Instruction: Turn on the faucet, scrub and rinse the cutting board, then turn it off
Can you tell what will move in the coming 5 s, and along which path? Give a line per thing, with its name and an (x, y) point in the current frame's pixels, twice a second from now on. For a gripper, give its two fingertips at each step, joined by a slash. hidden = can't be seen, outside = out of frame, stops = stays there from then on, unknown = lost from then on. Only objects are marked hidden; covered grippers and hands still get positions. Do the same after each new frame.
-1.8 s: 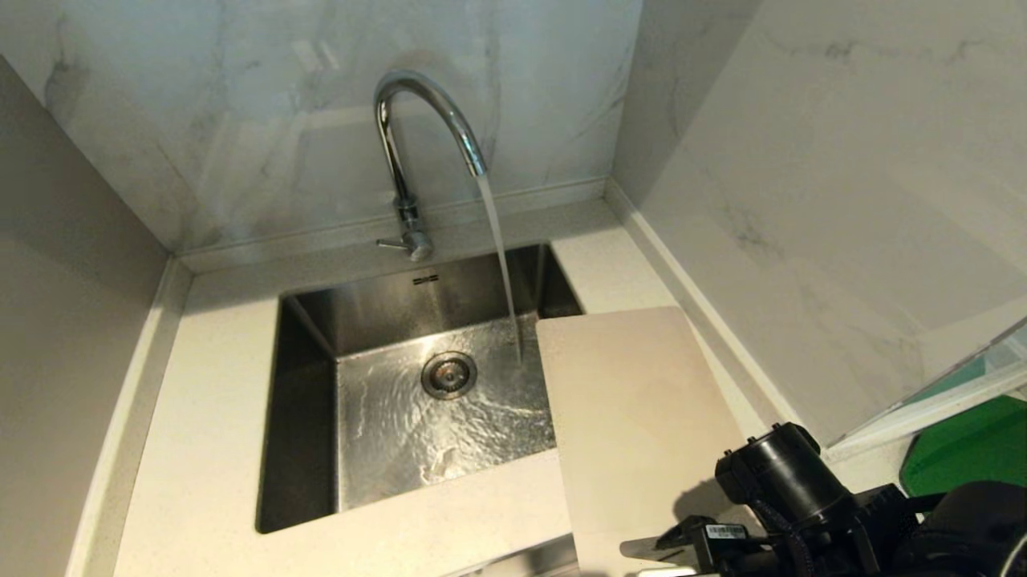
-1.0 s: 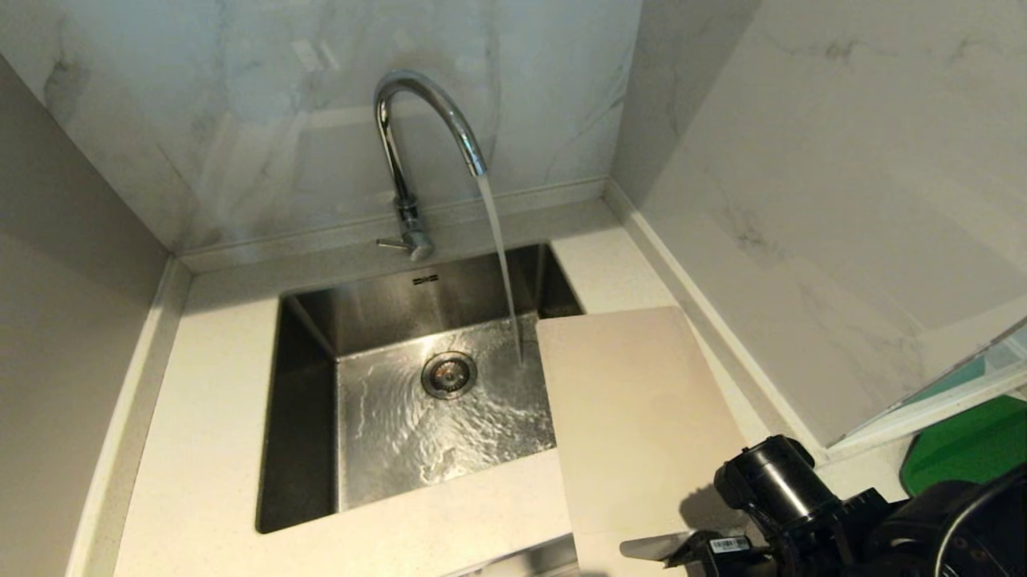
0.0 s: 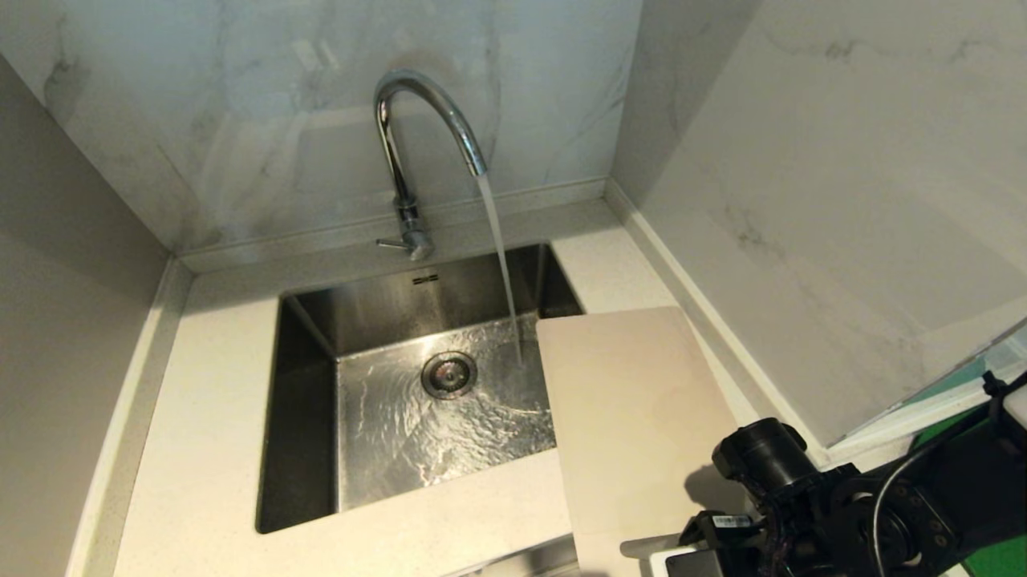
robot's right gripper: outside/(688, 548) outside/(689, 551) outside/(695, 551) outside/(698, 553) outside/(683, 538) outside/(673, 555) outside/(676, 570) outside outside outside outside

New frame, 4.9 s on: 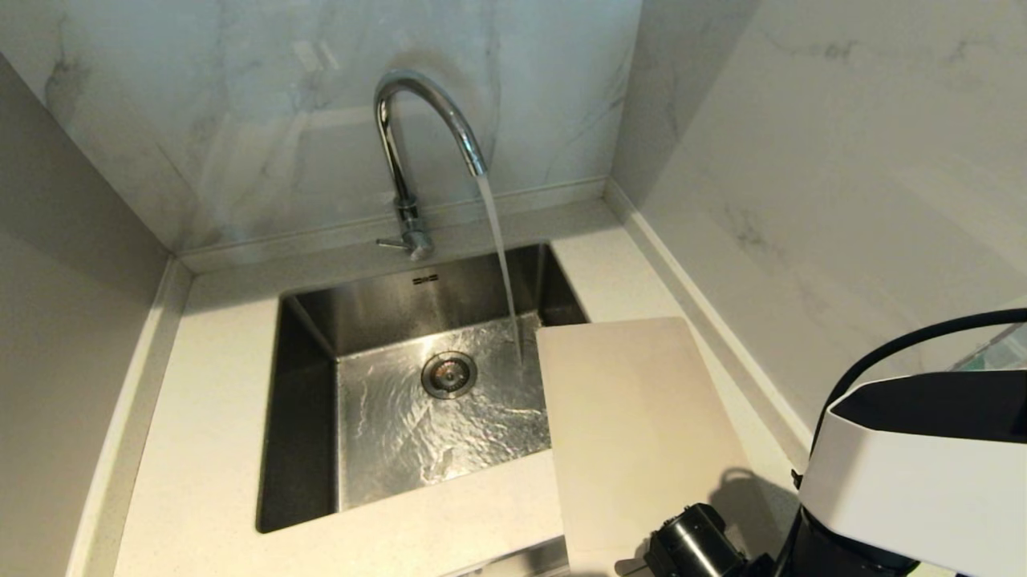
beige cutting board: (644, 449) (644, 453) (642, 457) (639, 461) (644, 460) (654, 453) (662, 449) (675, 448) (690, 449) (701, 442) (689, 418)
robot's right gripper: outside outside outside outside outside outside/(700, 575) (722, 566)/(717, 550) (738, 536)/(733, 523) (758, 526)/(753, 515) (765, 508)/(760, 498) (754, 475)/(750, 465)

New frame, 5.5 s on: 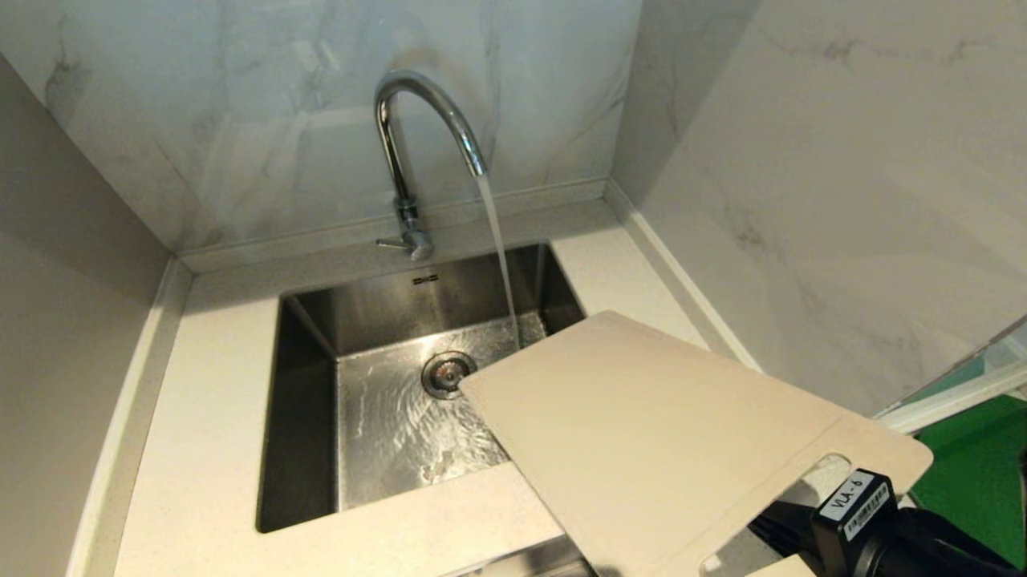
beige cutting board: (672, 441) (616, 462) (573, 474) (583, 466) (593, 457) (597, 434) (582, 417) (561, 407) (546, 377) (530, 347) (510, 334)
robot's right gripper: (749, 512)/(745, 501) (715, 527)/(710, 516) (687, 538)/(682, 530) (694, 492)/(688, 486) (694, 475)/(688, 471) (695, 438)/(688, 434) (677, 409)/(671, 406) (659, 404)/(653, 401) (640, 359)/(635, 356) (616, 333)/(611, 330) (587, 333)/(582, 331)

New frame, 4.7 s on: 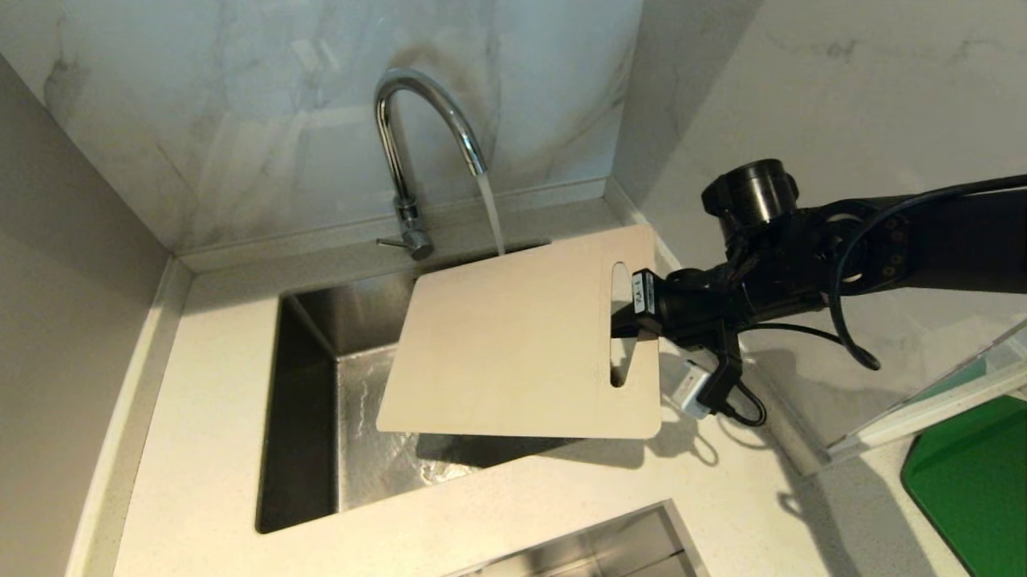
beige cutting board: (525, 337) (503, 333) (495, 326) (488, 332) (487, 336) (488, 335) (487, 331) (486, 329) (487, 329) (487, 335) (487, 345)
robot's right gripper: (607, 333)/(602, 330) (582, 328)/(577, 326) (571, 323)/(566, 320) (563, 328)/(558, 326) (560, 331)/(555, 329) stops

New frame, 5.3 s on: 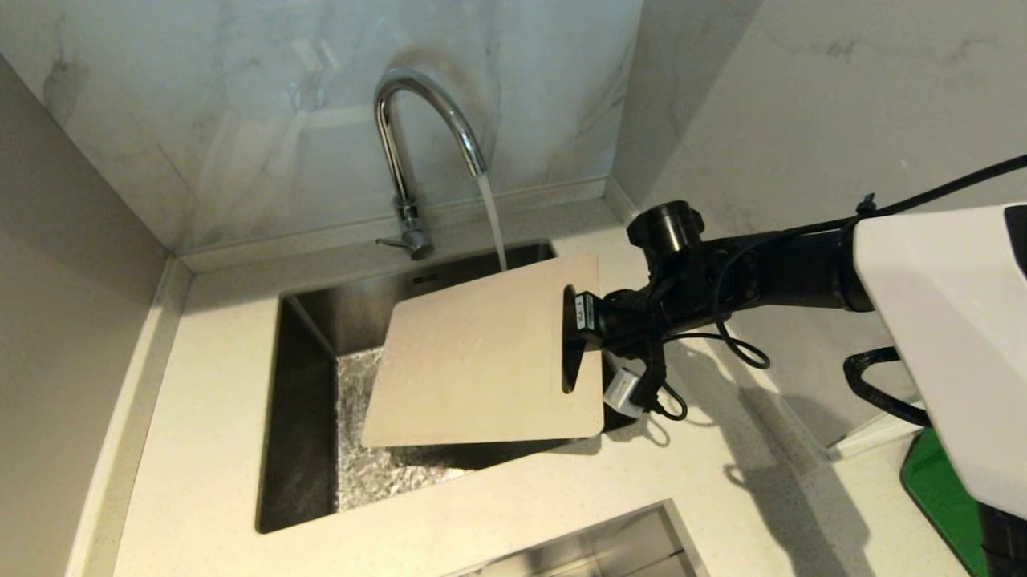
beige cutting board: (488, 354) (484, 352) (478, 341) (478, 341) (478, 334) (477, 328) (477, 327) (478, 327) (478, 327) (477, 327) (479, 336)
yellow and green sponge: hidden hidden hidden hidden hidden hidden hidden hidden hidden (11, 111) (147, 159)
robot's left gripper: outside outside outside outside outside outside outside outside outside outside (194, 139)/(198, 138)
robot's right gripper: (560, 346)/(555, 344) (567, 343)/(563, 340) (571, 338)/(567, 335) (573, 337)/(568, 334) (574, 330)/(569, 327) stops

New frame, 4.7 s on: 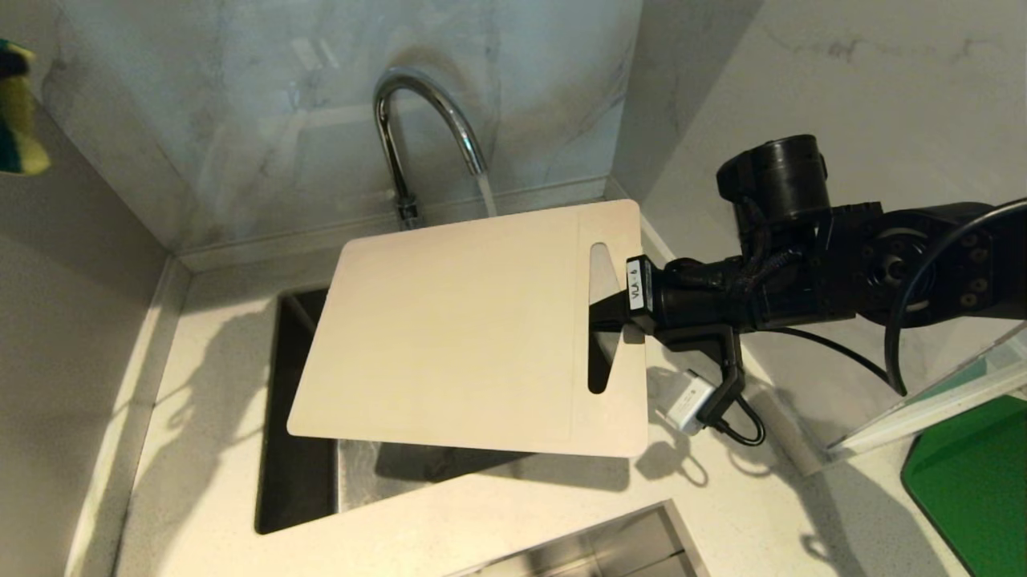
beige cutting board: (477, 327) (480, 344) (457, 362) (450, 376) (443, 390) (443, 392) (449, 385) (454, 379) (456, 374) stops
yellow and green sponge: (11, 111) (254, 198) (332, 228) (365, 258) (398, 289) (408, 307) (402, 316) (391, 323) (359, 319) (327, 316) (327, 317)
robot's left gripper: (21, 74)/(26, 73) (271, 170)/(274, 168) (344, 202)/(345, 200) (399, 232)/(401, 231) (415, 260)/(417, 259) (430, 289)/(432, 288) (427, 299)/(429, 298) (404, 298)/(405, 297) (370, 294)/(372, 293) (334, 296)/(336, 295) (340, 296)/(342, 295)
robot's right gripper: (580, 324)/(575, 321) (580, 339)/(575, 336) (557, 354)/(552, 351) (545, 378)/(539, 376) (545, 383)/(539, 381) (544, 380)/(538, 378) (544, 376)/(539, 374) (542, 366)/(537, 363) (544, 363)/(540, 360) stops

